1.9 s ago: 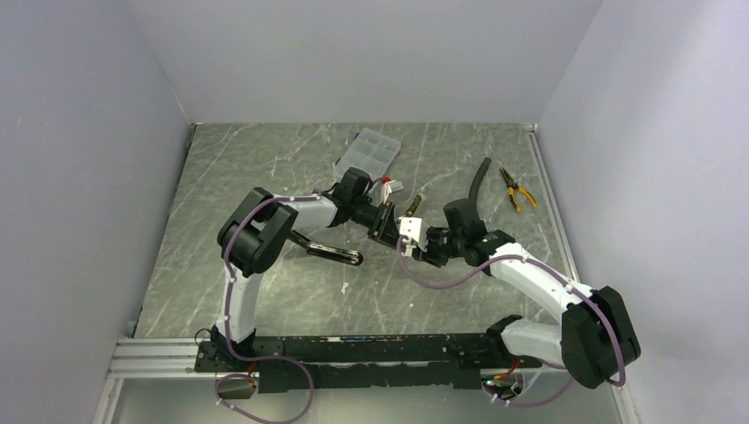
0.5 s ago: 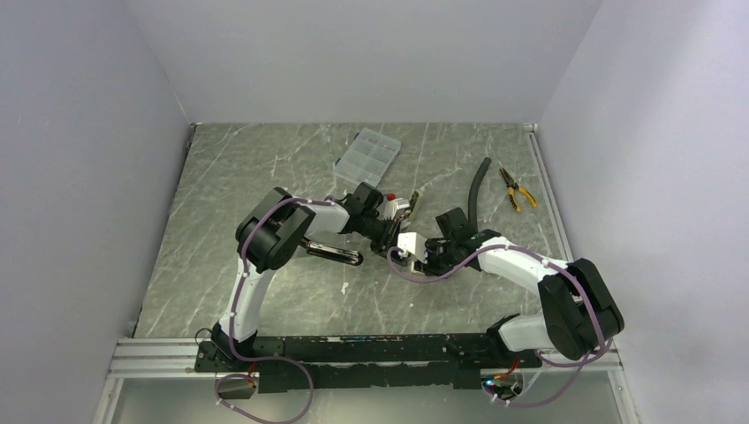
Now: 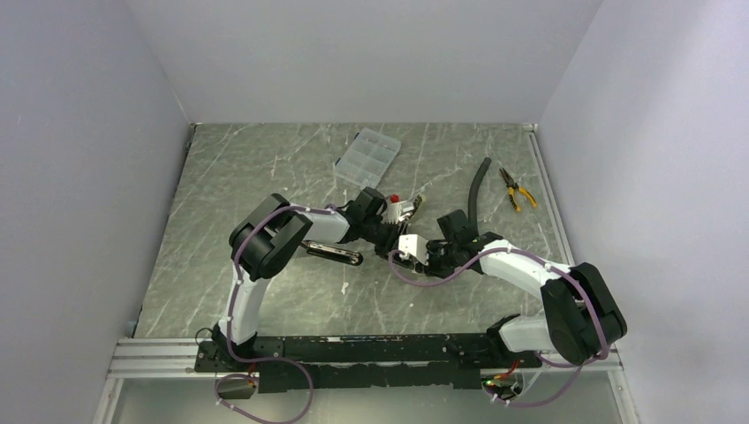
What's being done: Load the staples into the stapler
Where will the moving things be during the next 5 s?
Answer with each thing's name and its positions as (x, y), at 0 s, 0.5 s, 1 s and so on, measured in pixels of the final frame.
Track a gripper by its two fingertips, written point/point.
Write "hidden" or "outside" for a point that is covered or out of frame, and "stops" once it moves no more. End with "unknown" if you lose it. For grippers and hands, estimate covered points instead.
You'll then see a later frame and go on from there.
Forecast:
white staple box sleeve: (415, 267) (415, 267) (415, 267) (416, 267) (418, 268) (420, 268) (425, 268) (430, 269) stops
robot's right gripper: (427, 273)/(428, 264) (427, 273)/(428, 264) (427, 273)/(428, 264) (428, 275)/(428, 261) (428, 275)/(428, 264) (430, 276)/(430, 265) (436, 277)/(435, 266) (441, 278)/(441, 267) stops

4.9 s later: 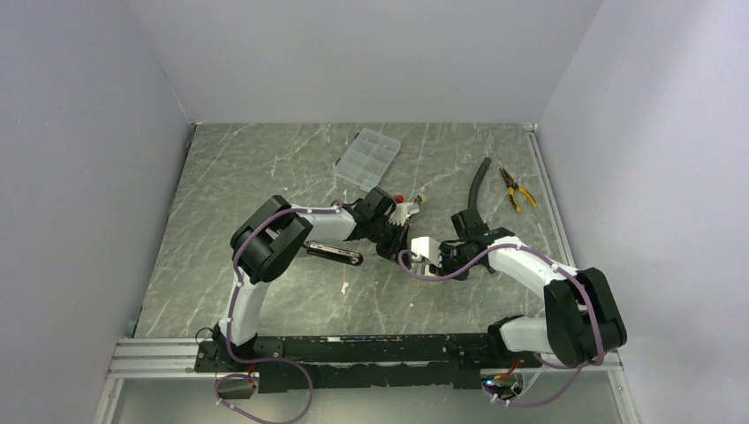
robot's left gripper: (409, 267)/(409, 267) (408, 266)/(409, 266) (407, 265)/(407, 266) (407, 265)/(407, 265) (407, 265)/(407, 265) (406, 264)/(406, 264) (406, 264)/(406, 264) (406, 264)/(406, 264) (405, 264)/(405, 264) (402, 260)/(411, 262) (390, 242)/(404, 250)
robot's right gripper: (443, 276)/(443, 271) (445, 275)/(445, 271) (448, 276)/(448, 269) (445, 292)/(448, 264) (433, 280)/(436, 257) (434, 273)/(434, 266) (435, 273)/(435, 266) (437, 273)/(437, 267) (446, 276)/(447, 263) (445, 283)/(449, 257) (435, 257)/(443, 243)

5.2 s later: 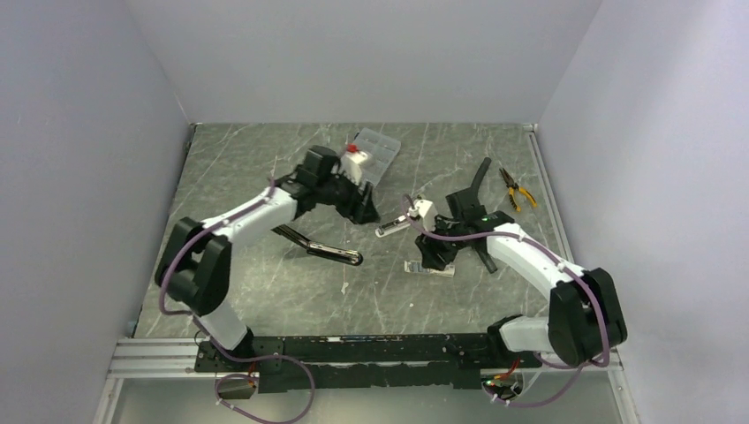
robot's left gripper: (367, 209)/(380, 220) (345, 198)/(358, 210) stops
robot's right gripper: (423, 265)/(429, 253) (414, 265)/(417, 261) (416, 266)/(418, 262) (414, 266)/(416, 263) (415, 265)/(417, 262) (416, 262)/(416, 262) (415, 258)/(416, 257) (418, 262)/(420, 258) (426, 269)/(430, 263) stops

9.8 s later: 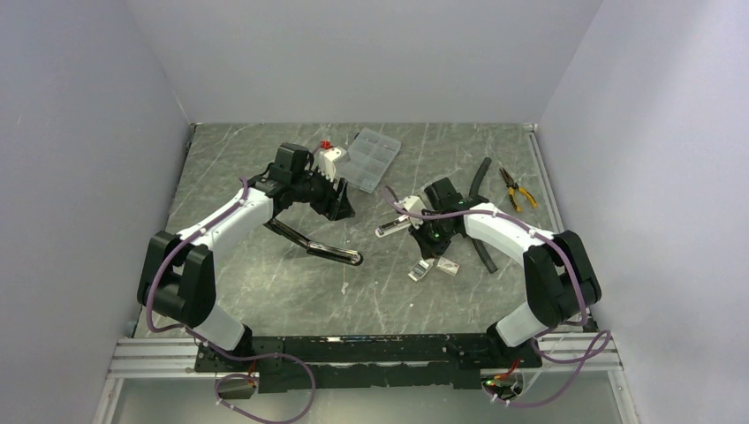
silver staple strip: (423, 267) (423, 268) (423, 268) (423, 268) (423, 269) (422, 269) (417, 269) (412, 260) (404, 221) (399, 205) (398, 207)
robot's left gripper: (342, 203)/(354, 214) (342, 203)/(354, 214) (342, 203)/(354, 214) (342, 203)/(354, 214) (342, 203)/(354, 214) (341, 203)/(354, 214) (341, 203)/(354, 214) (343, 203)/(356, 215) (374, 190)/(379, 201) (398, 194)/(398, 206) (400, 192)/(399, 204)
robot's right gripper: (424, 256)/(424, 256) (422, 260)/(423, 258) (422, 266)/(424, 264) (421, 267)/(423, 265) (421, 266)/(421, 266) (420, 268)/(420, 268) (418, 266)/(418, 266) (410, 263)/(410, 263) (400, 213)/(400, 213) stops

